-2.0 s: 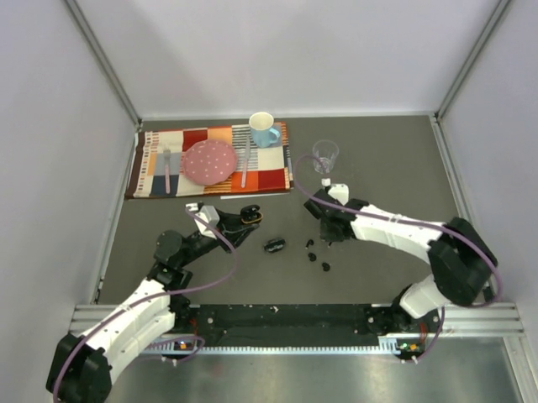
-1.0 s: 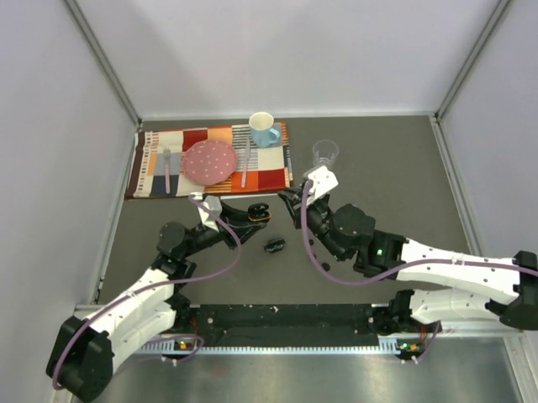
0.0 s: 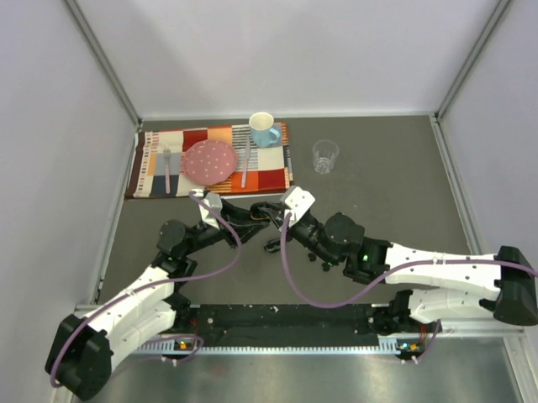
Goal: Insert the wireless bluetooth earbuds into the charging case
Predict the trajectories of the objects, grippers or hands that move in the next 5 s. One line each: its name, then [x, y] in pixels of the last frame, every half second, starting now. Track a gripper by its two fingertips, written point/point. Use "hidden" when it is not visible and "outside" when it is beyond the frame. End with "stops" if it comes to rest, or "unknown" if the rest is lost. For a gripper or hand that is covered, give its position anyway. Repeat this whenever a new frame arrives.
robot's right gripper: [264, 204]/[264, 204] [264, 205]/[265, 204] [265, 207]/[265, 206] [265, 208]/[265, 207] [254, 218]/[276, 196] [279, 179]/[303, 174] [268, 207]/[281, 204] [265, 212]/[275, 209] [263, 211]/[274, 209] [258, 209]/[273, 206] [254, 209]/[270, 208]

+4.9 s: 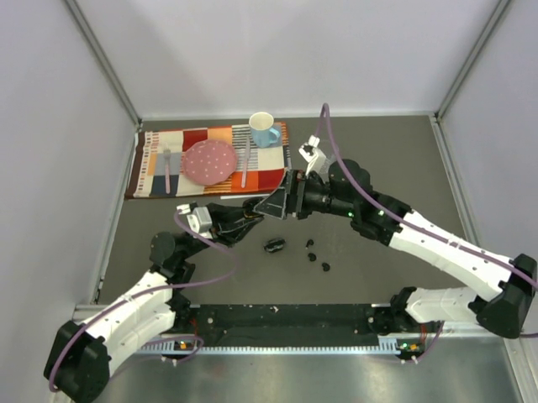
robot's right gripper: [256, 207]/[271, 205] [251, 215]/[258, 215] [249, 214]/[260, 214] [288, 203]/[305, 205] [300, 227]/[316, 234] [299, 230]/[314, 238] [303, 234]/[315, 241] [306, 234]/[316, 240] [308, 239]/[317, 245] stops

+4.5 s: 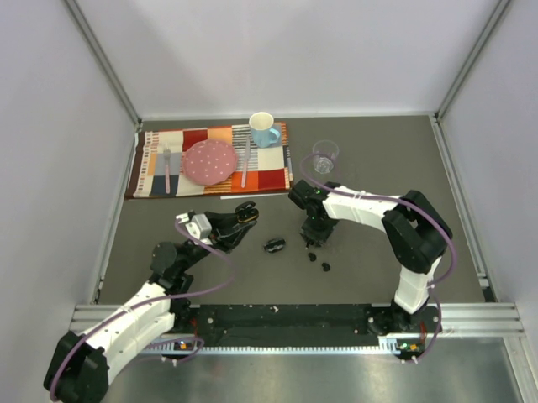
black stemmed earbud: [309, 243] hidden hidden hidden [266, 196] [257, 200] [249, 207] stops
robot's right gripper: [309, 241]/[316, 245] [311, 242]/[316, 245] [314, 240]/[315, 241] [312, 202]/[313, 202] [288, 188]/[288, 188] [256, 195]/[257, 195] [251, 203]/[251, 203] stops

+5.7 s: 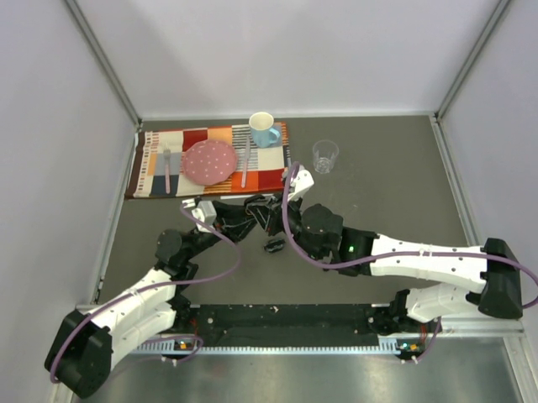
black charging case with gold rim: [255, 205] [254, 205] [254, 205] [257, 210] [263, 215] [269, 218] [273, 215] [270, 212] [266, 220] stops
robot's left gripper: [260, 206]/[264, 213] [259, 204]/[262, 211] [258, 205]/[262, 212] [262, 212]/[265, 220] [264, 215]/[267, 224] [271, 209]/[274, 215] [275, 219]/[278, 220] [272, 220]/[276, 218] [264, 223]/[275, 218] [248, 221]/[269, 214] [225, 209]/[248, 208]
robot's right gripper: [252, 204]/[254, 203] [240, 212]/[258, 202] [250, 198]/[275, 186] [266, 178]/[282, 174] [259, 203]/[262, 202] [297, 199]/[308, 200] [304, 214]/[314, 216] [305, 219]/[315, 221] [305, 220]/[315, 222] [300, 221]/[322, 222] [294, 237]/[309, 216]

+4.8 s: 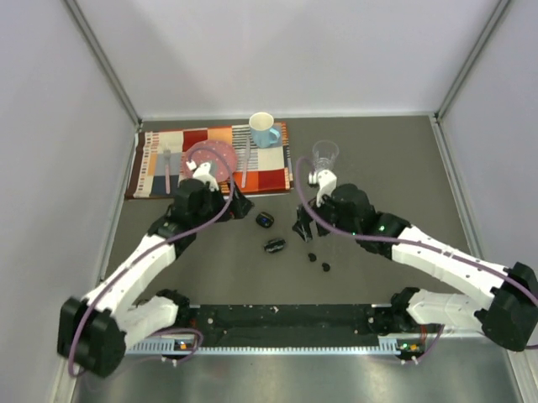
glossy black oval charging case: [274, 245] [274, 245] [274, 245] [274, 245] [274, 246] [279, 242] [291, 221] [292, 225] stops
robot's left gripper: [229, 207]/[253, 204] [220, 216]/[243, 217] [218, 217]/[242, 219] [218, 219]/[241, 221] [218, 221]/[241, 221] [223, 223]/[244, 223] [248, 220]/[262, 228] [265, 218]/[273, 226] [285, 225]/[292, 230] [290, 227]/[294, 230] [292, 229]/[294, 231]
robot's right gripper: [294, 225]/[314, 211] [286, 246]/[290, 222] [279, 257]/[277, 235] [275, 253]/[274, 235] [274, 250]/[274, 242] [279, 253]/[281, 245] [291, 225]/[296, 215] [293, 229]/[298, 220] stops

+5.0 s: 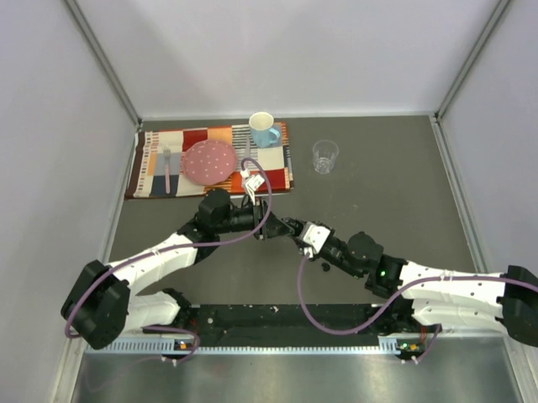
glossy black oval charging case: [292, 226] [280, 211] [266, 212] [267, 211] [269, 213] [268, 211] [268, 211] [269, 212] stops
robot's left gripper: [292, 229]/[294, 231] [278, 213]/[281, 217] [263, 211]/[267, 217] [268, 211]/[272, 218] [272, 212]/[275, 219] [272, 210]/[275, 217] [272, 209]/[276, 216] [271, 213]/[274, 219] [270, 214]/[274, 221] [272, 217]/[275, 225] [271, 218]/[274, 225]
robot's right gripper: [290, 230]/[295, 220] [297, 215]/[323, 199] [288, 209]/[299, 215] [278, 205]/[283, 218] [271, 208]/[273, 216] [272, 208]/[273, 213] [272, 206]/[274, 212] [278, 208]/[289, 214] [281, 218]/[294, 217] [279, 218]/[293, 219] [278, 208]/[291, 211]

